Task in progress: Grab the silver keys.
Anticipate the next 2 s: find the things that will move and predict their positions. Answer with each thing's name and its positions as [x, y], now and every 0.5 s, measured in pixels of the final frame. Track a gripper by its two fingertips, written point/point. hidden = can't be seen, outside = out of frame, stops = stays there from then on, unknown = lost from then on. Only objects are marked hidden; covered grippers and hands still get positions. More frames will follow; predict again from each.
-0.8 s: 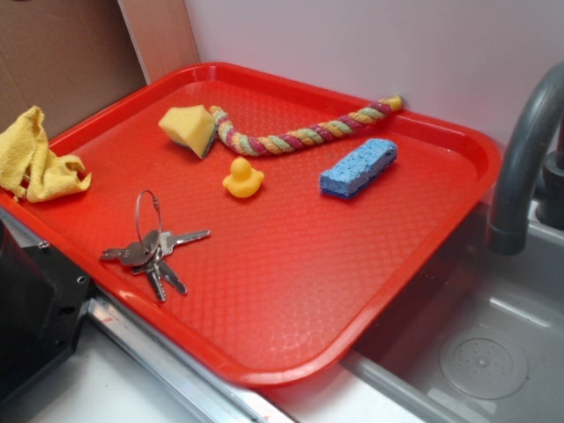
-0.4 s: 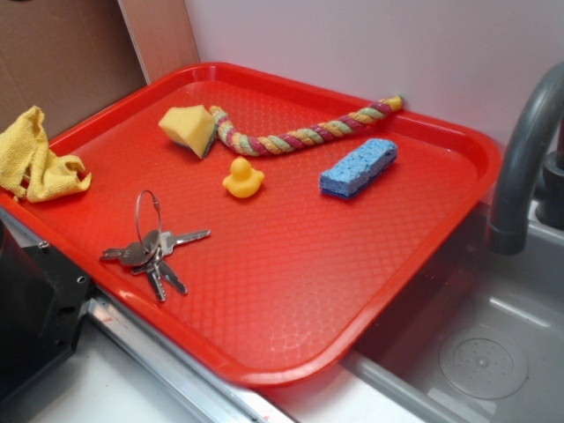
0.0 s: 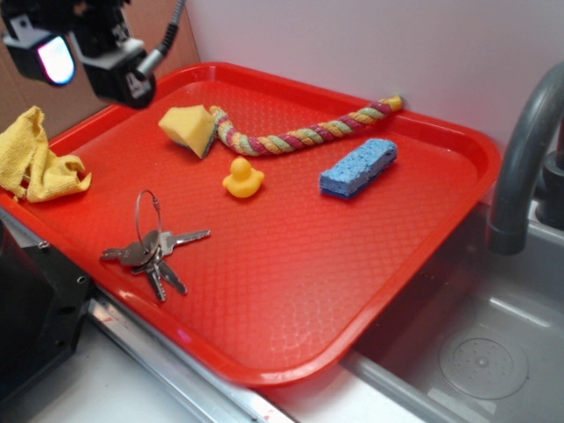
silver keys on a wire ring: [152, 249] [152, 249] [141, 215] [127, 171] [112, 128]
robot's right gripper: [59, 56]/[117, 73] [100, 164]/[166, 176] [129, 215]/[187, 230] [157, 231]/[188, 242] [127, 145]/[141, 155]

